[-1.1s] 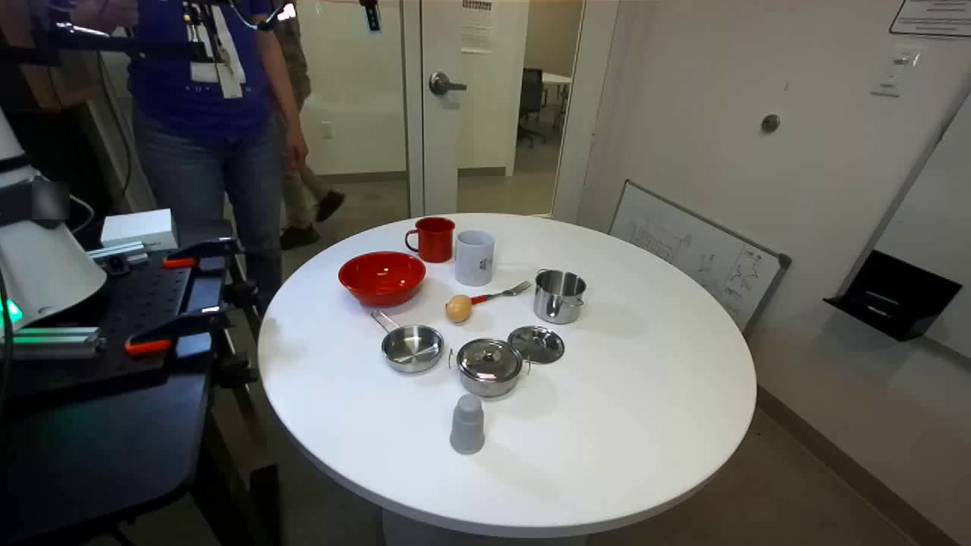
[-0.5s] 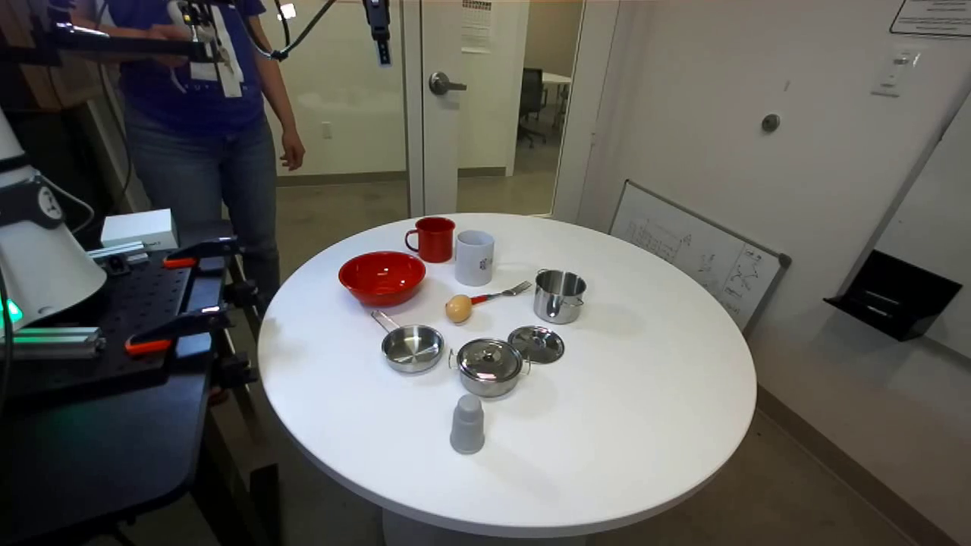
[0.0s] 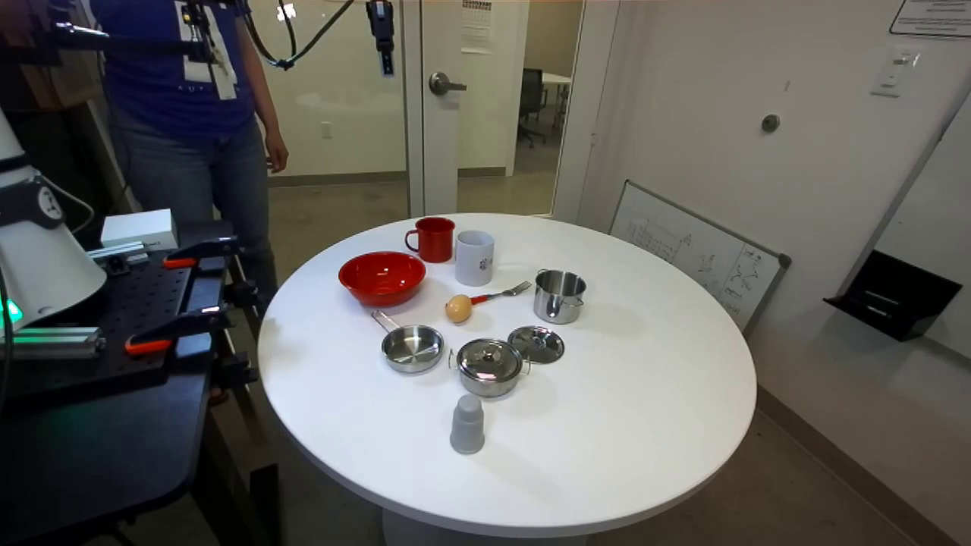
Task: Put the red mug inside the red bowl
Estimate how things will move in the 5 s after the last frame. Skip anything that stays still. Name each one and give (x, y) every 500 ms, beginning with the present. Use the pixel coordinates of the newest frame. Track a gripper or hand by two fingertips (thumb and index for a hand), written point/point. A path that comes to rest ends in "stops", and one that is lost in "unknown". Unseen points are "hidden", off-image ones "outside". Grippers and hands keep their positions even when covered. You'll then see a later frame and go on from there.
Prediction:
red mug: (432, 240) (432, 240) (432, 240) (432, 240) (432, 240) (432, 240) (434, 239) (442, 236) (443, 210) (420, 207) (391, 218)
hand on the left: outside (172, 9)/(178, 21) (208, 29)/(217, 38) (193, 54)/(203, 66) (197, 73)/(206, 82) (201, 80)/(209, 90) (193, 72)/(202, 81) (168, 52)/(176, 64) outside outside outside
gripper: (391, 78)/(389, 65) (405, 132)/(409, 119) (426, 188)/(433, 173) (428, 206)/(434, 191) (417, 224)/(424, 209) (425, 244)/(433, 230) (434, 248)/(438, 242) (439, 242)/(440, 241) (443, 215)/(444, 214) (404, 199)/(407, 199) (373, 216)/(376, 216)

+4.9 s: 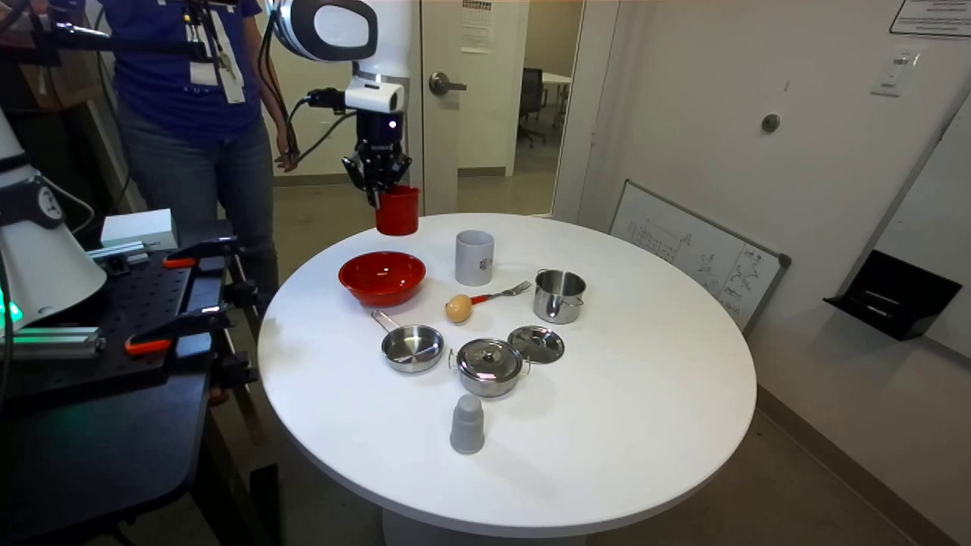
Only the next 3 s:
red mug: (396, 211) (386, 235) (385, 249) (384, 259) (384, 266) stops
gripper: (379, 209)/(382, 208) (362, 234)/(365, 234) (365, 249)/(368, 248) (363, 261)/(367, 260) (363, 269)/(366, 268) (364, 271)/(368, 271) (352, 271)/(382, 267)

